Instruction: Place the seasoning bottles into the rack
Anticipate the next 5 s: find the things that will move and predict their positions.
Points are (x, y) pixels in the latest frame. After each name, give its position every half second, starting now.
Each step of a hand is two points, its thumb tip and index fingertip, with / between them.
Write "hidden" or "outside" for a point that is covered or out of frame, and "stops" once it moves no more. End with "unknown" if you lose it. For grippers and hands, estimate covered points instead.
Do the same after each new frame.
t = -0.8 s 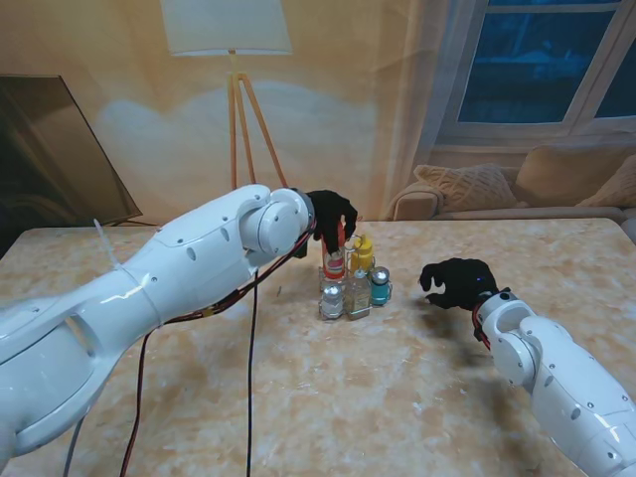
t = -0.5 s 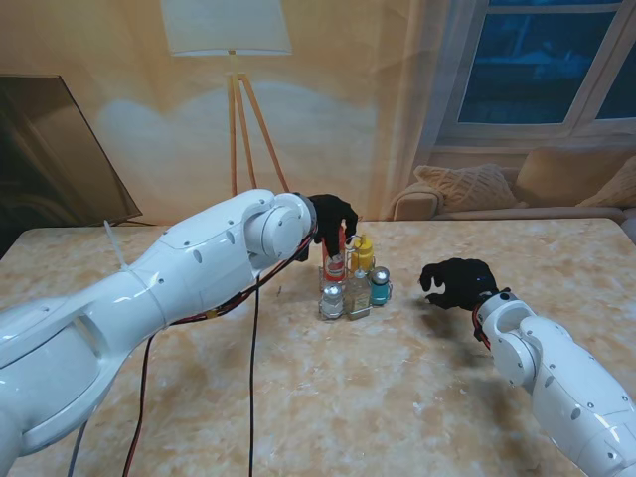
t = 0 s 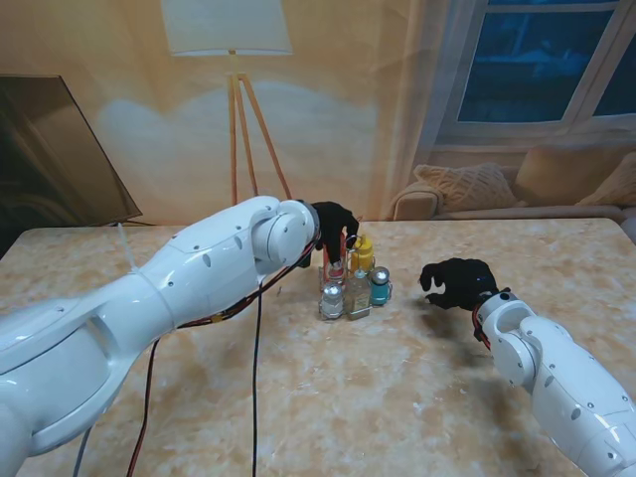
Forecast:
left black robot hand: (336, 266)/(349, 247) (336, 271)/(349, 250) (340, 269)/(349, 250) (341, 269)/(349, 249) (342, 267)/(349, 248) (337, 259)/(345, 238) (309, 241)/(318, 215) (272, 243)/(281, 213) (254, 260)/(259, 231) (255, 270)/(257, 247) (257, 281)/(254, 263)
right black robot hand: (426, 298)/(425, 289) (426, 298)/(425, 289) (426, 298)/(425, 289) (426, 298)/(425, 289) (426, 298)/(425, 289) (426, 298)/(426, 289) (426, 298)/(426, 289) (422, 299)/(421, 290) (414, 297)/(413, 289) (407, 292)/(406, 285) (399, 286)/(399, 280)

